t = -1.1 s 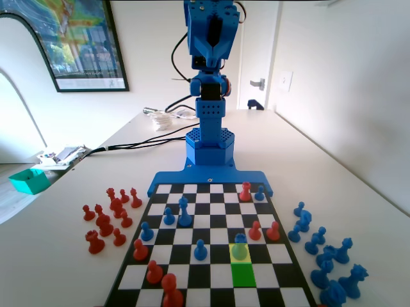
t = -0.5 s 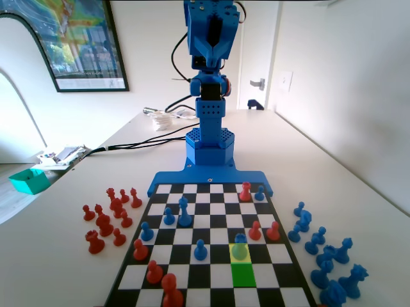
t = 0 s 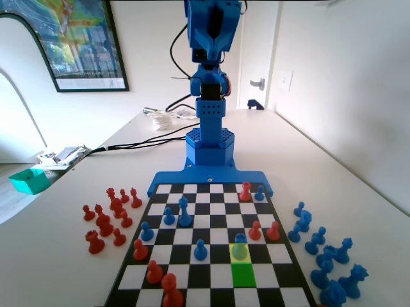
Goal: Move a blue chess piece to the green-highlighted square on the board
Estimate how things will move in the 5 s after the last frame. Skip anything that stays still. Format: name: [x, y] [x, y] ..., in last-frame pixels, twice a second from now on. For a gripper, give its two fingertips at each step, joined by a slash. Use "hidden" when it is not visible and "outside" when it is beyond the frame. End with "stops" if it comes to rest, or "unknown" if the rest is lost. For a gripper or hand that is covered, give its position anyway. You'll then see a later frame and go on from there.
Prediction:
gripper: [207, 78]/[207, 78] [213, 74]/[213, 74] [209, 119]/[209, 119] [210, 193]/[210, 193] [218, 229]/[229, 230] [225, 243]/[244, 244] [230, 259]/[248, 261] [233, 258]/[250, 258] [233, 259]/[249, 258] [232, 260]/[245, 259] [232, 259]/[237, 259]

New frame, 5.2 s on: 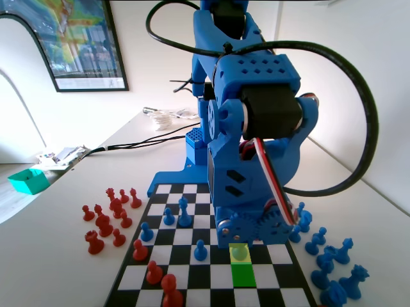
blue rook chess piece: [240, 248] [243, 249] [245, 263] [244, 269] stops
gripper: [232, 260]/[237, 259] [235, 259]/[240, 259] [238, 276]/[243, 275] [236, 276]/[242, 276] [233, 284]/[252, 284] [245, 260]/[260, 258] [241, 152]/[241, 152] [208, 72]/[208, 72] [204, 82]/[204, 82] [205, 93]/[205, 93] [206, 81]/[206, 81]

